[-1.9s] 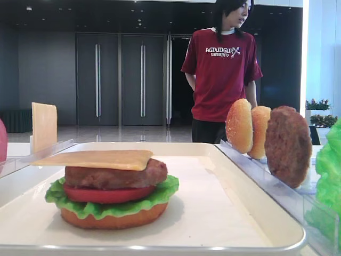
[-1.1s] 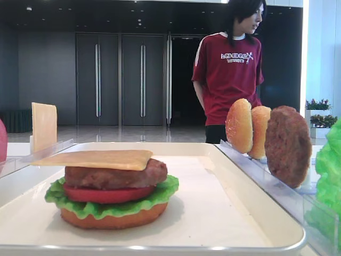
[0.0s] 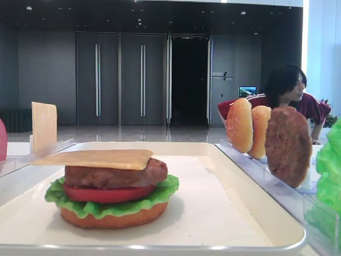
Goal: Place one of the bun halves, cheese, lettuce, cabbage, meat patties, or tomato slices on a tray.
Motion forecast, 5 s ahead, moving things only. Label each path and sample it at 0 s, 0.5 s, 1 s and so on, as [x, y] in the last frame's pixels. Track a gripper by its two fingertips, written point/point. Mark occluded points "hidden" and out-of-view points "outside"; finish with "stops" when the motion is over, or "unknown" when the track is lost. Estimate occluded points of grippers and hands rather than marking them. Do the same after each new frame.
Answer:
sesame top bun: [239, 126] [239, 126] [239, 126] [239, 126] [239, 126] [239, 126] [239, 125] [238, 125] [238, 125] [237, 119] [242, 88]
black robot gripper: outside [331, 46]/[340, 47] [293, 54]/[328, 57] [238, 53]/[283, 58] [218, 66]/[262, 71] [217, 80]/[260, 85] [210, 96]/[252, 102] [215, 104]/[249, 108] [225, 112]/[248, 111] [228, 109]/[247, 107] [233, 76]/[252, 73]

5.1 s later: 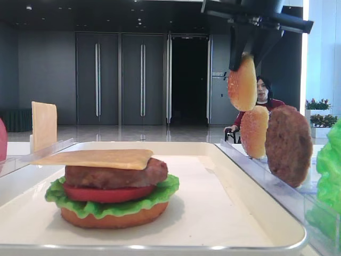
sesame top bun: [242, 83] [229, 43] [217, 32] [93, 4] [86, 7] [101, 74] [97, 102] [90, 91] [90, 100] [91, 110] [96, 113]
black robot gripper: [233, 70]/[253, 67] [222, 22]/[248, 26] outside outside outside [109, 30]/[125, 68] [103, 63]/[121, 97] [96, 52]/[114, 87] [96, 63]/[114, 96] [96, 73]/[114, 105] [102, 77]/[119, 108]

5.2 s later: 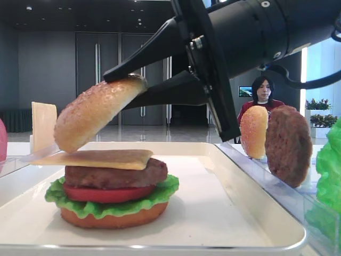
sesame top bun: [99, 113] [97, 112] [93, 122] [98, 129] [103, 135] [108, 142] stops
black robot gripper: [104, 77]/[121, 108] [103, 75]/[120, 107] [101, 85]/[117, 117] [125, 77]/[150, 112] [149, 68]/[183, 107] [173, 60]/[217, 102] [283, 38]/[326, 65] outside outside outside outside

